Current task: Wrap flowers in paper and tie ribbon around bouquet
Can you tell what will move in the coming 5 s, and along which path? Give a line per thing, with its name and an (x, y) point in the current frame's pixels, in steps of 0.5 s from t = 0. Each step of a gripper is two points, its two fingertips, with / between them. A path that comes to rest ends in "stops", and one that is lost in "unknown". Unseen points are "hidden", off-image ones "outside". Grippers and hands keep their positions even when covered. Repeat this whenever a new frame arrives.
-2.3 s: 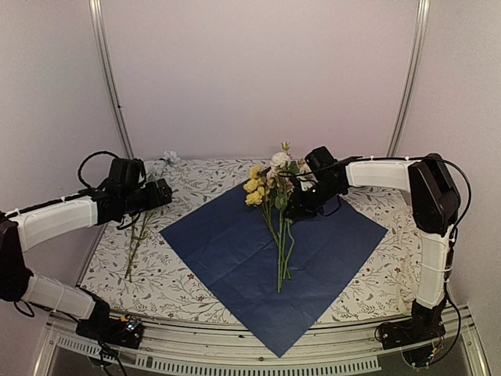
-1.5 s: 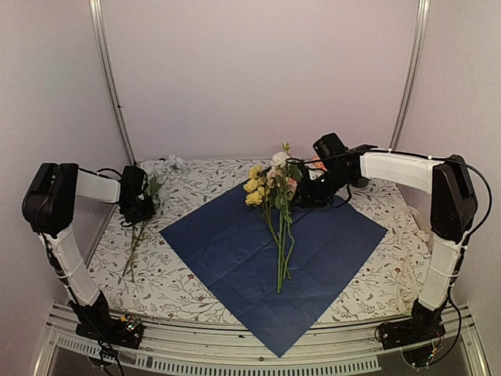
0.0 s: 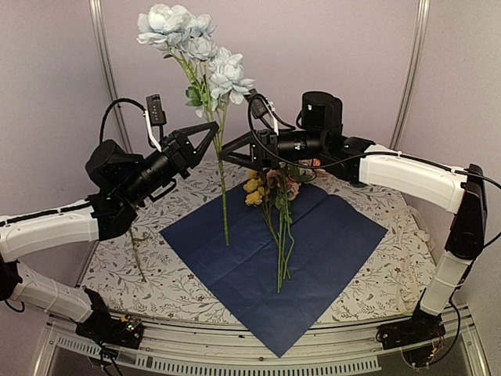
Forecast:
pale blue flower stem: (202, 90) (216, 98) (256, 187) (250, 211) (247, 221) stops
pink rose stem: (136, 222) (136, 222) (136, 222) (136, 222) (138, 220) (137, 216) (191, 118) (238, 120) (269, 158) (270, 209) (270, 215)
robot's left gripper: (216, 125)/(216, 125) (224, 130)/(229, 131) (149, 202)/(173, 191) (122, 240)/(142, 225) (134, 234)/(138, 231) (133, 225)/(133, 225) (191, 154)/(191, 154) (237, 156)/(237, 157) (224, 173)/(246, 173) (169, 235)/(196, 229) (156, 239)/(182, 230)
robot's right gripper: (221, 156)/(222, 152) (229, 163)/(229, 163) (267, 212)/(269, 213) (271, 219)/(277, 220) (271, 207)/(279, 208) (272, 201)/(280, 202) (249, 163)/(253, 165) (233, 136)/(234, 136) (266, 160)/(266, 160) (272, 199)/(276, 202) (303, 186)/(311, 192)

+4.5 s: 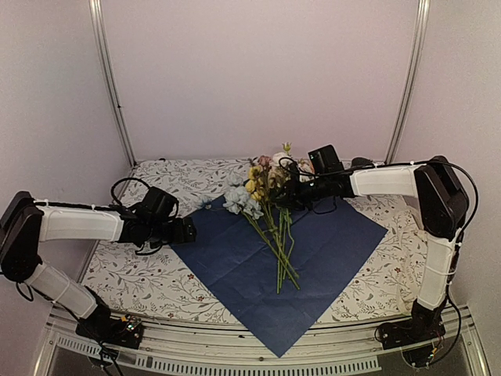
pink rose stem: (270, 213) (270, 215) (270, 215) (269, 216) (265, 219) stops
robot's left gripper: (167, 237)/(195, 232) (155, 239)/(181, 230) (175, 230)/(195, 219) (193, 225)/(193, 225) (175, 236)/(175, 236) (152, 226)/(178, 218) (151, 215)/(179, 209) (153, 211)/(180, 207) (206, 247)/(217, 272) (245, 312)/(235, 343) (258, 323)/(246, 346)
robot's right gripper: (272, 200)/(277, 203) (310, 186)/(318, 192) (341, 222)/(353, 227) (333, 221)/(344, 226) (309, 229)/(320, 231) (269, 314)/(283, 295) (263, 351)/(278, 324) (274, 327)/(275, 324) (287, 301)/(296, 295) (290, 299)/(300, 295) (285, 294)/(295, 291)

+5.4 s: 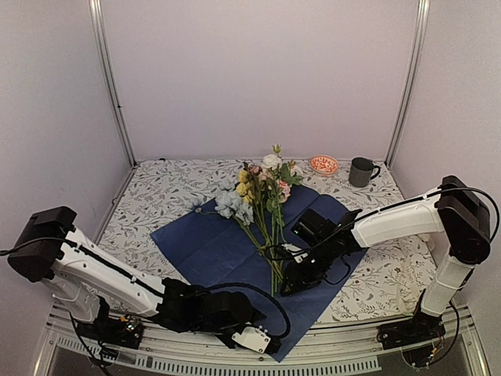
blue wrapping paper: (270, 254) (270, 254) (270, 254) (270, 251) (269, 246) (268, 244) stops
robot's left gripper: (264, 316)/(256, 332) (265, 317)/(250, 340) (266, 317)/(254, 336) (263, 312)/(260, 319) (261, 297)/(261, 297) (251, 276)/(251, 276) (251, 273)/(251, 273) (254, 269)/(254, 269) (245, 247)/(252, 262) (246, 281)/(249, 291) (245, 285)/(247, 290)
robot's right gripper: (282, 294)/(291, 292) (282, 297)/(291, 294) (282, 297)/(291, 295) (279, 298)/(288, 296) (281, 274)/(289, 273) (290, 251)/(295, 250) (297, 264)/(303, 263) (301, 277)/(302, 277) (302, 277)/(302, 277) (303, 276)/(303, 276) (304, 270)/(310, 271)

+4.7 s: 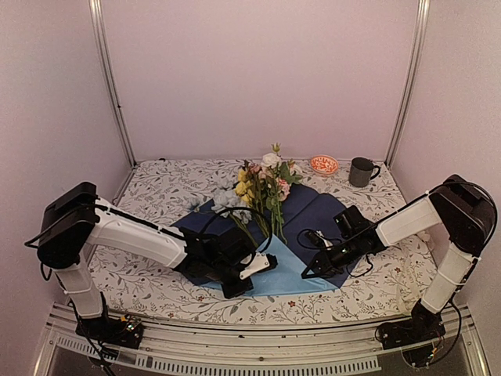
robot's left gripper: (248, 282)/(250, 290) (245, 285)/(247, 290) (245, 286)/(248, 290) (234, 293)/(237, 296) (216, 299)/(220, 301) (196, 297)/(199, 298) (254, 277)/(258, 281) stops
robot's right gripper: (303, 276)/(303, 276) (307, 250)/(316, 251) (285, 289)/(285, 289) (306, 293)/(306, 293) (310, 294)/(310, 294) (310, 294)/(310, 294) (313, 292)/(314, 292) (315, 243)/(343, 251) (335, 265)/(349, 275) (333, 283)/(345, 296) (331, 281)/(337, 287)

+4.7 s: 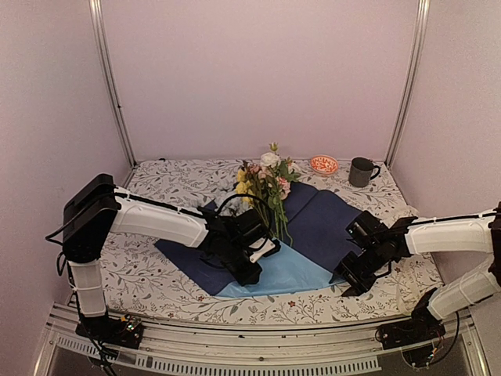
blue wrapping paper: (269, 240) (269, 240) (269, 240) (270, 239) (271, 238) (271, 237) (265, 234) (255, 233) (246, 234) (241, 235) (240, 234)
robot's left gripper: (253, 278)/(256, 282) (253, 278)/(257, 282) (273, 258)/(280, 266) (284, 261)/(291, 268) (283, 262)/(290, 268) (283, 261)/(290, 266) (283, 259)/(291, 263) (282, 259)/(289, 262) (269, 250)/(276, 250) (234, 221)/(244, 217) (245, 237)/(257, 232)
robot's right gripper: (331, 281)/(342, 294) (333, 283)/(334, 284) (335, 281)/(335, 281) (337, 278)/(341, 281) (334, 272)/(343, 282) (341, 274)/(341, 275) (335, 255)/(335, 255) (300, 253)/(300, 253) (279, 270)/(279, 270) (275, 274)/(275, 274) (274, 273)/(274, 273)

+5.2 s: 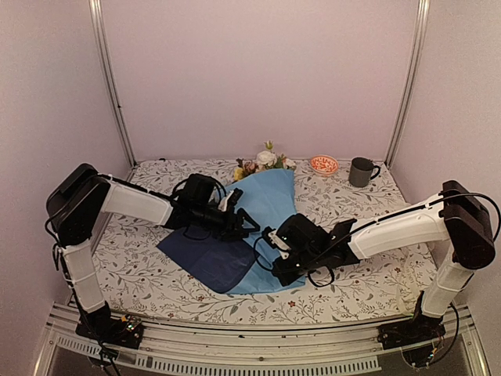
pink rose stem: (264, 215) (264, 215) (262, 215) (255, 215) (255, 215) (256, 217) (258, 224) stops
blue wrapping paper: (240, 234) (240, 234) (237, 234) (230, 235) (230, 235) (231, 238) (232, 244) stops
white rose stem: (273, 204) (273, 204) (271, 204) (266, 205) (266, 205) (267, 207) (268, 213) stops
peach flower stem: (283, 208) (283, 208) (281, 209) (276, 210) (276, 210) (276, 212) (279, 218) stops
robot's left gripper: (248, 235)/(259, 229) (244, 238)/(256, 232) (252, 232)/(252, 232) (239, 245)/(239, 245) (239, 245)/(239, 245) (240, 248)/(240, 248) (241, 254)/(241, 254) (241, 253)/(241, 253) (232, 247)/(241, 247) (161, 228)/(184, 220) (149, 244)/(171, 231)
robot's right gripper: (273, 273)/(273, 273) (274, 275)/(274, 275) (269, 275)/(272, 273) (278, 265)/(294, 259) (276, 278)/(284, 282) (281, 286)/(282, 286) (279, 282)/(288, 284) (251, 268)/(251, 268) (250, 274)/(250, 274) stops

